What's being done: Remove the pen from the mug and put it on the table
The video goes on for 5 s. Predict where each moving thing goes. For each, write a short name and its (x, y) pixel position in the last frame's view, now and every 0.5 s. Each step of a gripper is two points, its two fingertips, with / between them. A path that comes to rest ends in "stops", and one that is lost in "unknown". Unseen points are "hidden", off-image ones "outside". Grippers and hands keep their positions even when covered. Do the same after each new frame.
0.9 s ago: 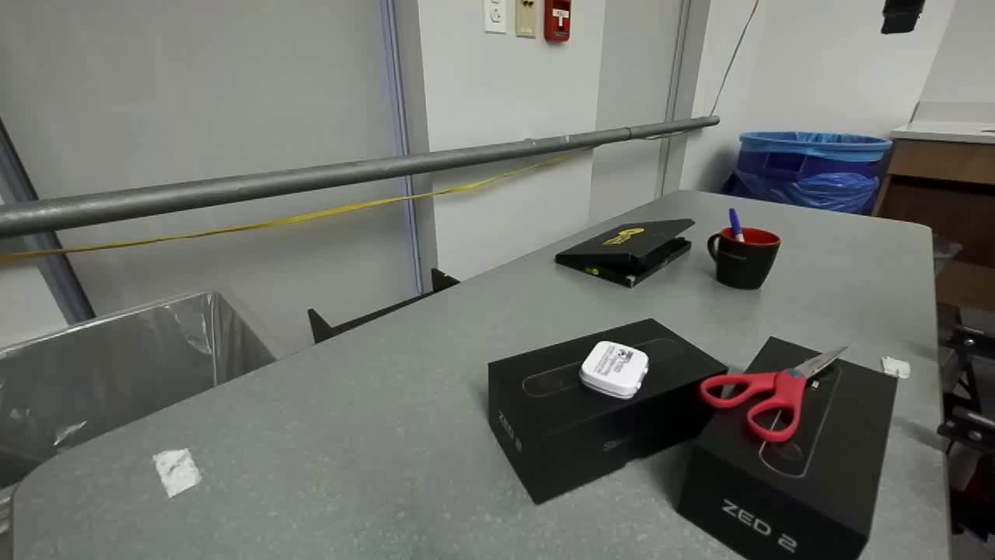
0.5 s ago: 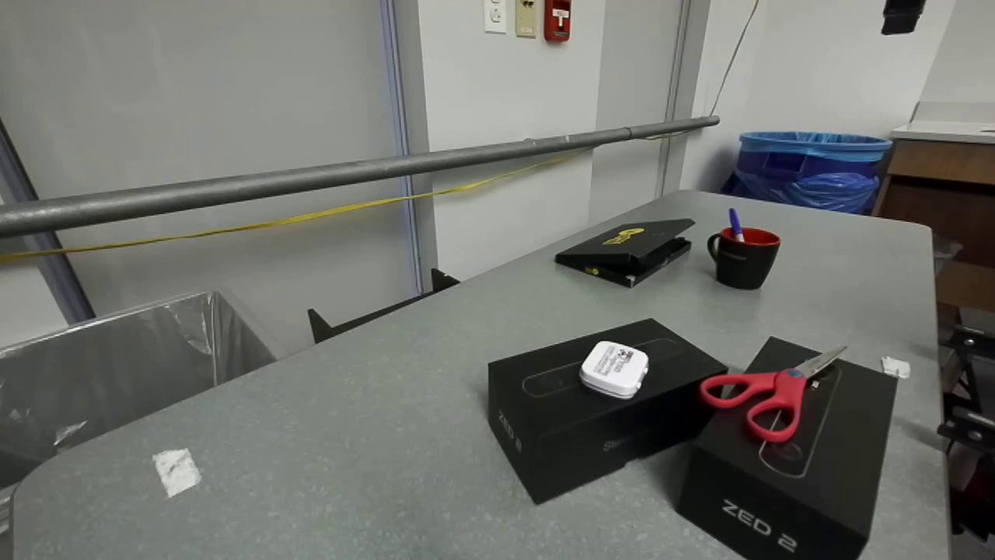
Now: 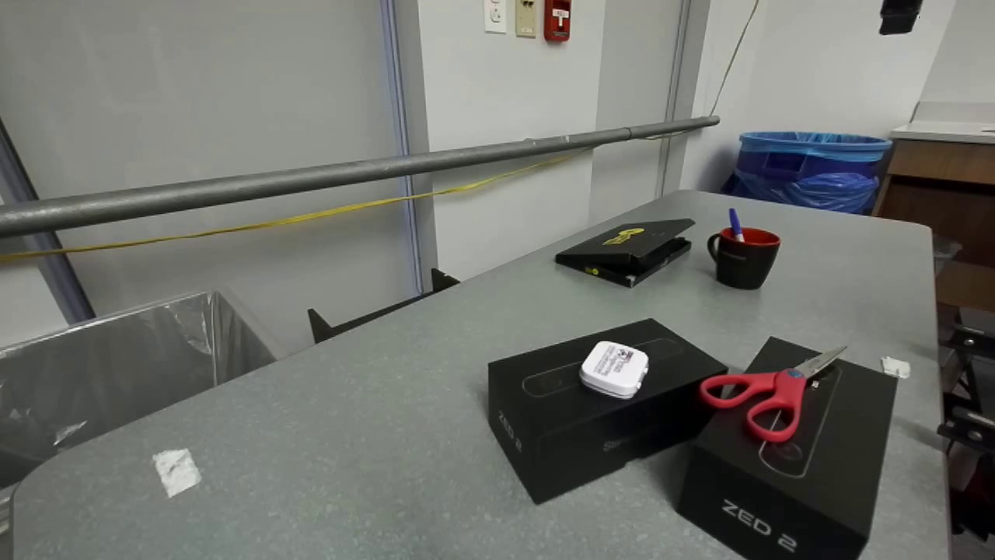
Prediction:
blue-capped marker pen: (742, 244) (742, 244) (742, 244) (742, 244) (742, 244) (742, 244) (742, 244) (742, 244) (741, 232) (748, 188) (746, 196)
gripper: (897, 27)/(899, 13) (841, 90)/(810, 95) (835, 123)/(798, 132) (831, 140)/(791, 151) (799, 174)/(753, 186) (776, 197)/(731, 208) (760, 208)/(715, 220) (745, 217)/(711, 225) (730, 212)/(723, 213) (740, 153)/(736, 153) (726, 149)/(722, 148)

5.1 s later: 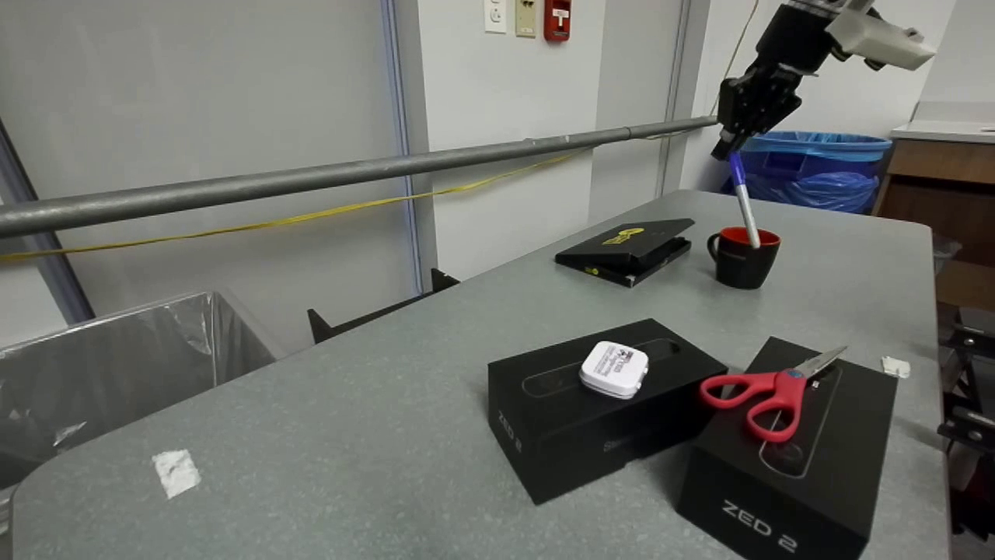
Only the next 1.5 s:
blue-capped marker pen: (745, 199) (736, 287) (724, 293) (723, 308)
gripper: (721, 160)/(717, 159) (702, 248)/(698, 250) (686, 258)/(683, 260) (685, 266)/(675, 272)

